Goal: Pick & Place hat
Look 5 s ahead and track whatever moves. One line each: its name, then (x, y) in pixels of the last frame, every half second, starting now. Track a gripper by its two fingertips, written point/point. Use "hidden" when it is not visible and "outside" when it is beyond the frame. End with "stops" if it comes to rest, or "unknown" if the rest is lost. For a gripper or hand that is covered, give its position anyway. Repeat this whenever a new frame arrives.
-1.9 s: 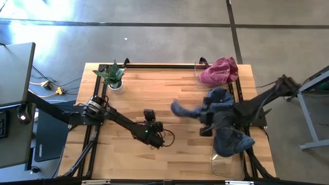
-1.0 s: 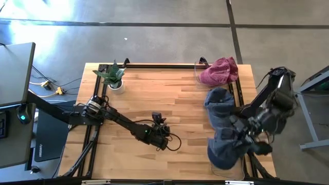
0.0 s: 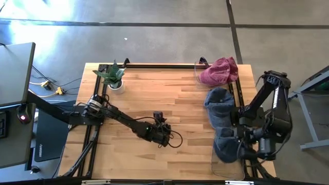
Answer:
blue denim cap: (219, 107) (219, 107) (219, 107) (219, 107) (219, 107) (218, 108) (216, 109) (214, 109) (187, 97) (175, 103) (172, 110)
robot's left gripper: (167, 119)/(167, 124) (167, 120)/(168, 125) (167, 120)/(168, 125) (165, 119)/(166, 124) (165, 117)/(165, 122) (165, 118)/(165, 123) (165, 118)/(165, 123) (158, 112)/(158, 117) (143, 107)/(146, 112) (145, 109)/(148, 113) (153, 116)/(154, 121)
robot's right gripper: (234, 142)/(234, 140) (235, 142)/(235, 138) (234, 138)/(234, 137) (227, 136)/(227, 131) (202, 113)/(203, 106) (208, 105)/(205, 99) (215, 99)/(211, 95) (206, 98)/(206, 97) (188, 82)/(188, 82) (179, 127)/(179, 125) (184, 122)/(183, 114)

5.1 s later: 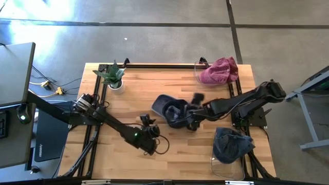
blue denim cap: (172, 110) (169, 114) (167, 115) (167, 121) (167, 127) (166, 130) (168, 120) (170, 109) (169, 106) (170, 104) (170, 103)
robot's left gripper: (156, 119)/(157, 124) (150, 101)/(152, 106) (158, 110)/(159, 115) (168, 135)/(166, 141) (165, 129)/(163, 135) (153, 112)/(154, 117) (151, 109)/(153, 114) (157, 114)/(160, 119) (155, 110)/(159, 114) (154, 90)/(159, 98) (155, 91)/(159, 98)
robot's right gripper: (189, 113)/(190, 105) (185, 129)/(184, 122) (179, 127)/(178, 121) (178, 116)/(178, 113) (179, 116)/(179, 113) (174, 116)/(176, 110) (172, 110)/(172, 110) (175, 93)/(175, 92) (173, 95)/(173, 95) (173, 92)/(174, 92) (174, 91)/(175, 90)

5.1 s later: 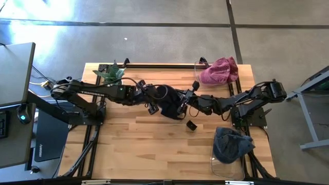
blue denim cap: (170, 103) (170, 97) (171, 96) (169, 100) (165, 109) (164, 116) (164, 118) (164, 119) (167, 121) (172, 125) (176, 129)
robot's left gripper: (156, 92)/(159, 98) (158, 91)/(158, 91) (160, 90)/(160, 90) (160, 95)/(160, 95) (158, 129)/(158, 129) (156, 126)/(156, 126) (157, 128)/(157, 128) (157, 128)/(157, 128) (153, 128)/(153, 128) (152, 122)/(152, 122) (155, 118)/(155, 118)
robot's right gripper: (174, 91)/(175, 90) (178, 93)/(181, 89) (181, 109)/(182, 107) (183, 106)/(183, 105) (187, 122)/(186, 116) (179, 119)/(179, 112) (176, 115)/(177, 108) (173, 111)/(173, 109) (186, 119)/(185, 119) (191, 109)/(191, 101) (196, 119)/(196, 110)

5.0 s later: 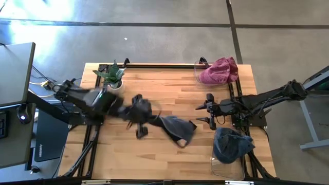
blue denim cap: (176, 129) (161, 119) (165, 107) (165, 107) (166, 110) (172, 115) (175, 116) (176, 116) (174, 110) stops
robot's left gripper: (155, 118)/(155, 118) (153, 104)/(154, 105) (152, 87)/(154, 92) (147, 115)/(147, 118) (150, 121)/(149, 124) (157, 125)/(157, 128) (167, 120)/(164, 127) (166, 127)/(165, 129) (166, 124)/(167, 125) (167, 123)/(168, 128) (153, 98)/(156, 103)
robot's right gripper: (196, 119)/(196, 110) (196, 119)/(195, 110) (195, 124)/(193, 115) (183, 126)/(181, 118) (176, 121)/(173, 115) (181, 125)/(180, 124) (188, 124)/(187, 124) (187, 120)/(187, 119) (188, 109)/(188, 106) (193, 123)/(191, 117) (192, 135)/(190, 131)

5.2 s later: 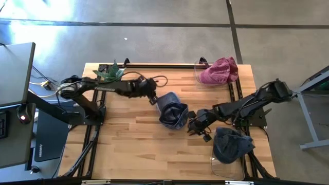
blue denim cap: (172, 110) (172, 109) (172, 107) (171, 106) (174, 109) (178, 114) (178, 114) (177, 116) (179, 118) (180, 118) (177, 119)
robot's left gripper: (153, 87)/(156, 92) (161, 96)/(163, 100) (169, 103)/(169, 108) (153, 88)/(155, 92) (159, 94)/(161, 98) (162, 100)/(163, 105) (162, 100)/(163, 105) (164, 101)/(164, 106) (164, 101)/(164, 106) (164, 101)/(164, 106) (162, 89)/(163, 94)
robot's right gripper: (189, 135)/(188, 133) (177, 119)/(177, 119) (176, 114)/(176, 114) (178, 114)/(178, 114) (173, 114)/(173, 114) (174, 111)/(174, 111) (191, 118)/(191, 116) (173, 120)/(173, 115) (187, 124)/(184, 117) (199, 118)/(193, 113) (188, 120)/(187, 120)

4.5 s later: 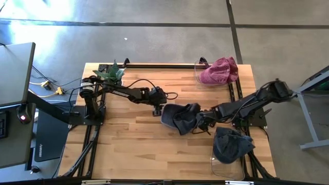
blue denim cap: (180, 118) (177, 119) (171, 124) (168, 129) (167, 128) (164, 125) (161, 123) stops
robot's left gripper: (164, 101)/(164, 106) (162, 89)/(163, 94) (165, 95)/(166, 101) (166, 141)/(164, 147) (158, 136)/(157, 141) (157, 131)/(156, 134) (164, 134)/(162, 143) (157, 135)/(156, 140) (153, 135)/(153, 135) (156, 133)/(156, 133) (161, 132)/(158, 141)
robot's right gripper: (199, 118)/(193, 113) (188, 120)/(187, 120) (182, 129)/(182, 129) (179, 140)/(179, 139) (182, 142)/(181, 142) (172, 134)/(172, 133) (179, 134)/(176, 128) (181, 135)/(178, 130) (177, 136)/(172, 132) (173, 132)/(173, 132) (173, 131)/(173, 130)

